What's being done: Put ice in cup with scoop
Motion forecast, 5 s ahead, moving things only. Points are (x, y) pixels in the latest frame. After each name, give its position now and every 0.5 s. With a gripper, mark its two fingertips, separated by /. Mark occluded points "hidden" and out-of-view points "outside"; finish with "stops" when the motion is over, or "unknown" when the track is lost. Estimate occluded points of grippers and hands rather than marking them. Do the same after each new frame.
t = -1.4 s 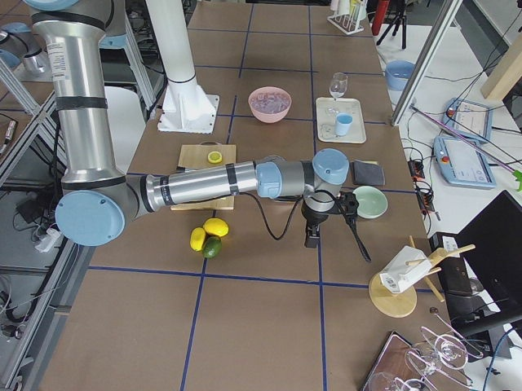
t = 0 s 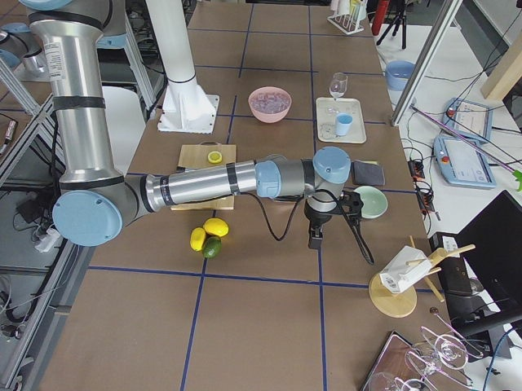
robot's left gripper: outside/(303, 1) outside/(303, 1) (305, 26)/(295, 28) (291, 59)/(275, 58) (279, 88)/(262, 88) (280, 91)/(263, 93) (280, 91)/(263, 93) stops
robot's right gripper: (312, 219)/(312, 246) (313, 215)/(313, 241) (307, 195)/(310, 220) (293, 163)/(295, 184) (281, 149)/(281, 168) (276, 146)/(276, 165) (269, 155)/(267, 174) (261, 169)/(257, 187) (255, 178)/(251, 194) (253, 184)/(250, 198) (255, 183)/(254, 189)

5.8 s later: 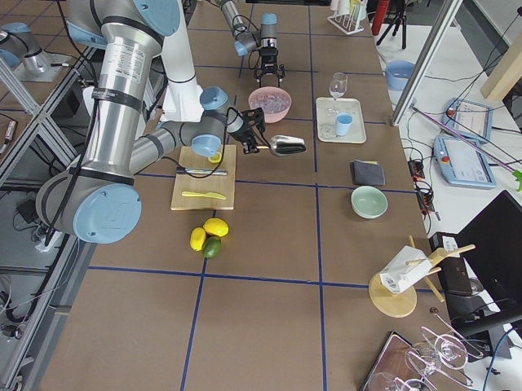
metal scoop: (284, 146) (274, 127) (274, 108) (269, 98) (266, 95) (265, 93) (263, 94) (262, 98) (260, 101) (263, 103) (266, 105)
robot's right gripper: (257, 148)/(257, 152) (250, 135)/(252, 138) (254, 115)/(257, 118) (252, 100)/(256, 102) (250, 97)/(254, 98) (251, 89)/(255, 90) (252, 89)/(256, 90) (249, 92)/(254, 94) (249, 96)/(253, 97) (253, 99)/(258, 100) (258, 106)/(262, 107)

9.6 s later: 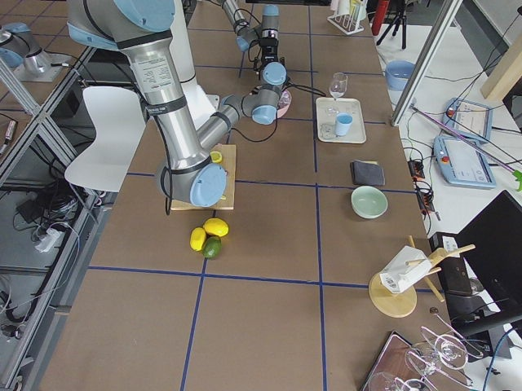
metal scoop: (269, 100) (271, 96) (277, 93) (285, 91) (300, 94) (315, 101) (324, 107) (327, 111) stops
robot's right gripper: (260, 106)/(264, 109) (260, 106)/(264, 109) (262, 103)/(265, 106) (270, 100)/(273, 103) (285, 101)/(288, 104) (300, 105)/(303, 109) (311, 113)/(313, 117) (312, 118)/(314, 121) (311, 117)/(313, 120) (311, 113)/(313, 116) (309, 112)/(311, 116)

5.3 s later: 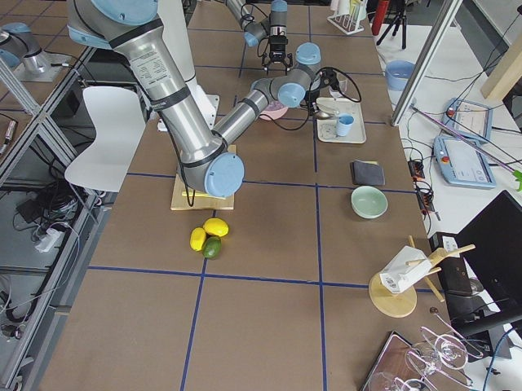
metal scoop: (327, 114) (325, 111) (323, 113) (317, 129) (306, 154) (297, 176) (294, 185) (292, 187) (289, 190) (287, 193) (286, 195)
robot's right gripper: (309, 111)/(311, 115) (310, 108)/(311, 112) (309, 107)/(311, 111) (300, 122)/(301, 126) (288, 151)/(288, 155) (278, 173)/(277, 178) (277, 180)/(276, 185) (276, 183)/(275, 188) (273, 188)/(272, 192) (270, 190)/(269, 195) (269, 186)/(267, 199)

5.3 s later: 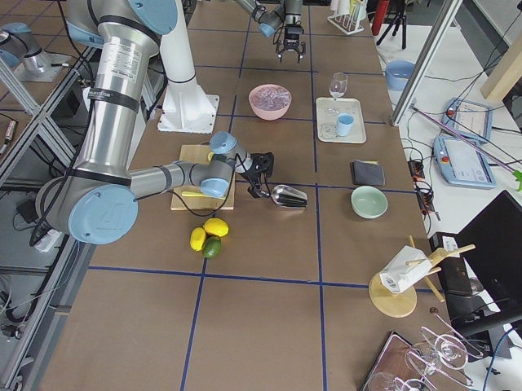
robot's left gripper: (296, 66)/(280, 65) (309, 42)/(294, 45) (307, 15)/(296, 21) outside/(295, 6) outside/(297, 1) stops
robot's right gripper: (268, 176)/(265, 196) (277, 179)/(276, 199) (299, 189)/(302, 210) (313, 209)/(320, 233) (317, 225)/(325, 251) (311, 233)/(317, 260) (310, 235)/(315, 262) (308, 237)/(313, 264) (308, 235)/(313, 262) (302, 231)/(306, 258) (303, 236)/(309, 262)

